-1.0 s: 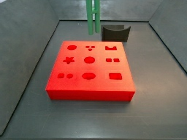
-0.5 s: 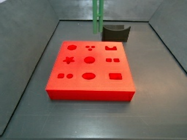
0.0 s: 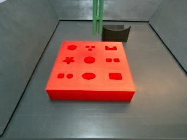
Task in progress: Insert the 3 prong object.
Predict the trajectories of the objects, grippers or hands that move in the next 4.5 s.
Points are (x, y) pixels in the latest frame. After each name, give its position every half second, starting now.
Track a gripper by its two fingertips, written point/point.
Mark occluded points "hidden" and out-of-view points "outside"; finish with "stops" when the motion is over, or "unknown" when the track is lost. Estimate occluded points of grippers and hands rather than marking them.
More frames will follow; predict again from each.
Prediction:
green three-prong peg: (98, 8) (98, 12) (95, 16) (92, 19) (94, 18) (94, 20) (91, 23) (90, 27) (90, 35) (90, 40)
gripper: outside outside (100, 1)/(87, 3) (99, 6)/(87, 8) (101, 6)/(90, 8) (100, 7)/(89, 10) (96, 12)/(85, 14) (96, 17)/(85, 19) (95, 27)/(85, 29) (96, 30)/(86, 32)

